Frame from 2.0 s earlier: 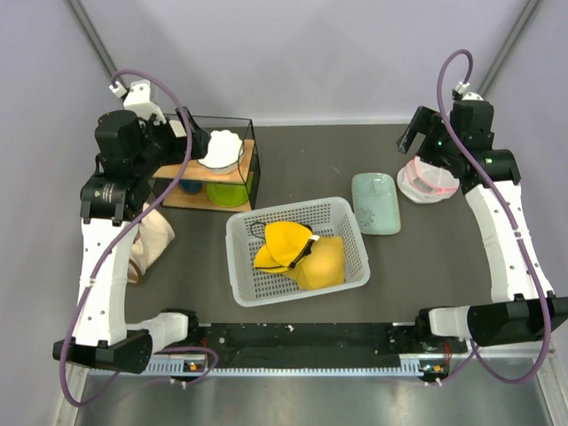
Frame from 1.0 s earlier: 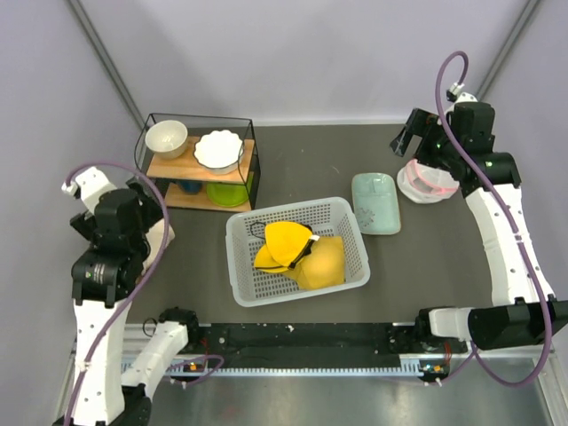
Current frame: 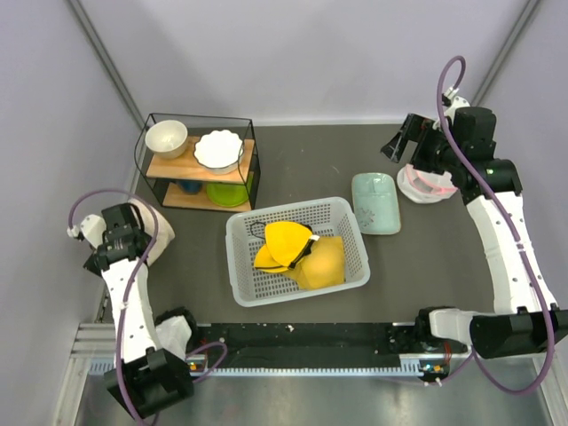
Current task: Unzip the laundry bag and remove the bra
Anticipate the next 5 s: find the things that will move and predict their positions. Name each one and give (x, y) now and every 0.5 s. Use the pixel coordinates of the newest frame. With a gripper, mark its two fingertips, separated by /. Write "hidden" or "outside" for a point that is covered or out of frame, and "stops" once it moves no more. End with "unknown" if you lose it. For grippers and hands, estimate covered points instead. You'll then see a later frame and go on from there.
cream laundry bag with brown trim: (142, 241) (139, 237) (140, 237) (145, 236) (145, 226) (162, 183) (232, 180) (284, 190) (279, 180) (281, 180) (289, 180)
robot's left gripper: (120, 279)/(139, 251) (119, 270)/(131, 244) (112, 264)/(124, 233) (116, 260)/(123, 238) (116, 229)/(116, 229) (125, 166)/(126, 166) (220, 168)/(220, 168) (263, 167)/(263, 167) (263, 160)/(263, 160) (266, 162)/(266, 162) (268, 162)/(291, 162)
robot's right gripper: (382, 150)/(411, 157) (381, 150)/(409, 158) (381, 152)/(410, 160) (381, 155)/(410, 162) (381, 157)/(410, 164) (369, 155)/(401, 159) (331, 145)/(362, 142) (320, 165)/(352, 167) (306, 177)/(335, 183) (302, 176)/(330, 182) (317, 183)/(317, 183)

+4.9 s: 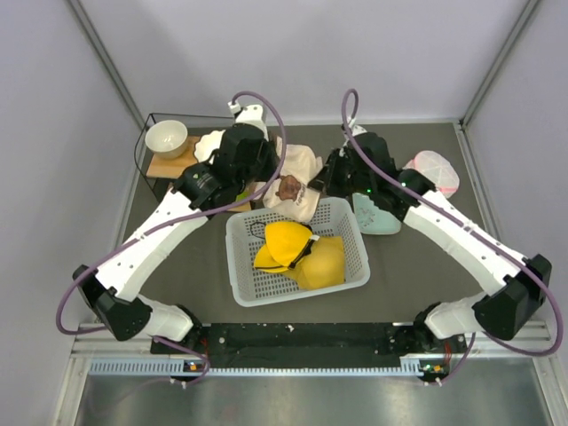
cream laundry bag with brown trim: (288, 181) (295, 175) (296, 199) (295, 197) (295, 194) (300, 190) (308, 180) (315, 171) (313, 168) (312, 165) (311, 162)
robot's left gripper: (273, 163)/(281, 162) (226, 142)/(252, 141) (256, 167)/(268, 167) (230, 156)/(237, 157) (251, 169)/(253, 177) (272, 172)/(272, 172) (288, 169)/(288, 169) (292, 151)/(292, 151) (288, 157)/(288, 157) (282, 165)/(282, 165) (275, 172)/(290, 154)
robot's right gripper: (312, 184)/(312, 184) (332, 180)/(332, 180) (332, 192)/(332, 192) (331, 191)/(331, 191) (329, 188)/(329, 188) (328, 180)/(334, 181) (368, 167)/(385, 173) (331, 194)/(353, 193) (324, 179)/(344, 188) (327, 174)/(327, 174) (332, 155)/(332, 155)

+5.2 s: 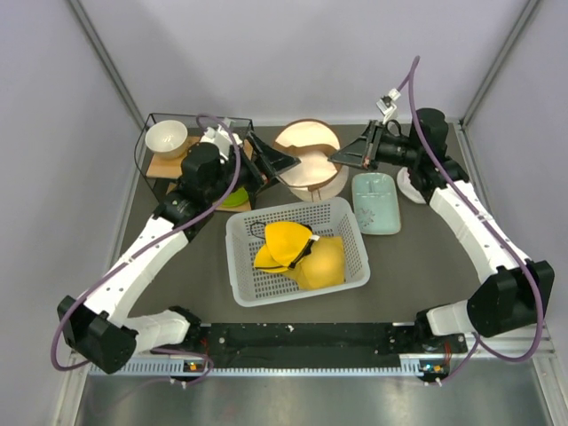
cream laundry bag with brown trim: (311, 161) (309, 167) (308, 173) (312, 172) (313, 173) (313, 173) (315, 174) (323, 171) (329, 168) (339, 168) (354, 160)
robot's left gripper: (284, 176)/(299, 161) (297, 174)/(297, 174) (301, 176)/(301, 176) (305, 172)/(305, 172) (306, 172)/(306, 172) (306, 170)/(306, 170) (306, 170)/(306, 170) (310, 174)/(310, 174) (309, 174)/(309, 174) (312, 167)/(317, 166) (289, 178)/(306, 166)
robot's right gripper: (330, 158)/(330, 158) (329, 163)/(331, 165) (349, 182)/(367, 172) (328, 205)/(340, 200) (326, 197)/(331, 195) (328, 192)/(328, 192) (370, 181)/(370, 181) (360, 193)/(379, 191) (361, 163)/(373, 167) (358, 161)/(358, 161) (375, 153)/(375, 153)

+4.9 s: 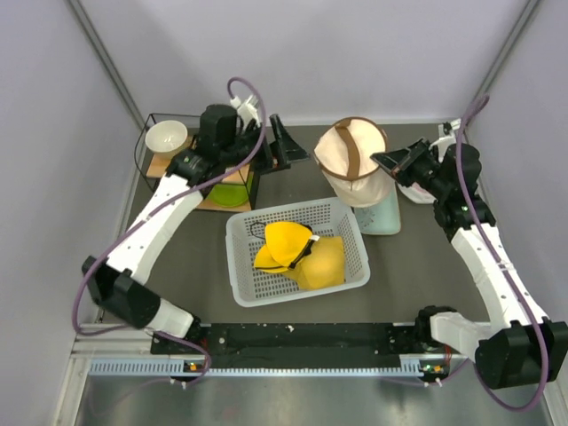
cream laundry bag with brown trim: (354, 162) (355, 155) (353, 160) (349, 166) (340, 172) (337, 173) (336, 172) (336, 173) (335, 175) (343, 174) (349, 174)
robot's left gripper: (291, 166)/(310, 157) (310, 181)/(324, 162) (326, 174)/(337, 159) (333, 168)/(333, 168) (329, 169)/(329, 168) (327, 167)/(328, 166) (327, 167)/(328, 166) (323, 165)/(324, 165) (330, 170)/(330, 170) (326, 173)/(327, 173) (326, 175)/(326, 175)
robot's right gripper: (373, 156)/(373, 156) (375, 152)/(375, 152) (373, 155)/(373, 155) (375, 170)/(380, 174) (345, 200)/(352, 200) (344, 193)/(351, 194) (338, 186)/(343, 186) (368, 178)/(368, 178) (376, 187)/(379, 187) (388, 166)/(405, 175) (385, 154)/(394, 163)

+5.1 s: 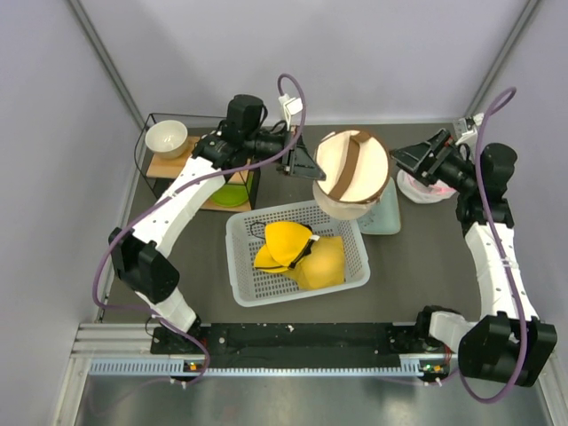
cream laundry bag with brown trim: (351, 174) (337, 184) (349, 183) (375, 180) (374, 177) (372, 177) (368, 170) (357, 170) stops
robot's left gripper: (325, 177)/(325, 177) (327, 183)/(327, 183) (324, 174)/(337, 173) (315, 185)/(331, 172) (336, 187)/(352, 169) (357, 179)/(358, 178) (357, 169)/(357, 168) (349, 169)/(349, 169) stops
robot's right gripper: (389, 151)/(398, 162) (380, 162)/(389, 171) (380, 171)/(380, 171) (402, 171)/(402, 171) (399, 169)/(399, 169) (397, 171)/(397, 171) (390, 170)/(398, 176) (359, 195)/(370, 196) (359, 187)/(369, 188) (365, 185)/(365, 185) (370, 184)/(370, 184)

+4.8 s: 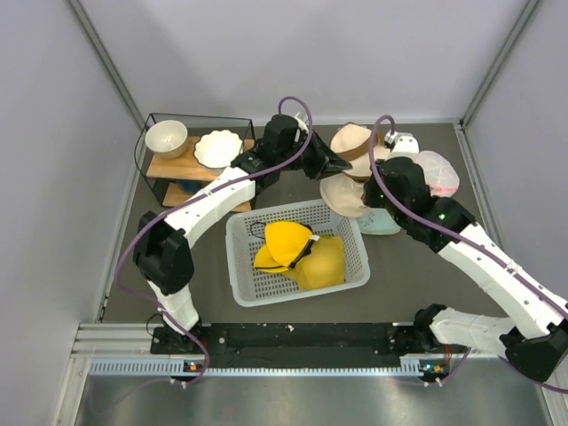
cream laundry bag with brown trim: (357, 170) (356, 165) (356, 162) (357, 175) (358, 182) (358, 182) (354, 177) (356, 178) (375, 195) (379, 204) (381, 205)
robot's left gripper: (349, 166)/(349, 166) (342, 161)/(342, 161) (344, 160)/(344, 160) (330, 166)/(348, 155) (320, 180)/(338, 168) (338, 188)/(350, 179) (334, 173)/(334, 173) (328, 169)/(344, 158) (311, 170)/(329, 158) (345, 173)/(365, 163) (370, 180)/(376, 177)
robot's right gripper: (367, 184)/(367, 184) (387, 180)/(387, 180) (363, 193)/(363, 193) (352, 201)/(352, 201) (353, 202)/(353, 202) (353, 202)/(353, 202) (382, 198)/(382, 198) (378, 200)/(378, 200) (370, 198)/(370, 198) (362, 201)/(362, 201) (361, 201)/(361, 201)

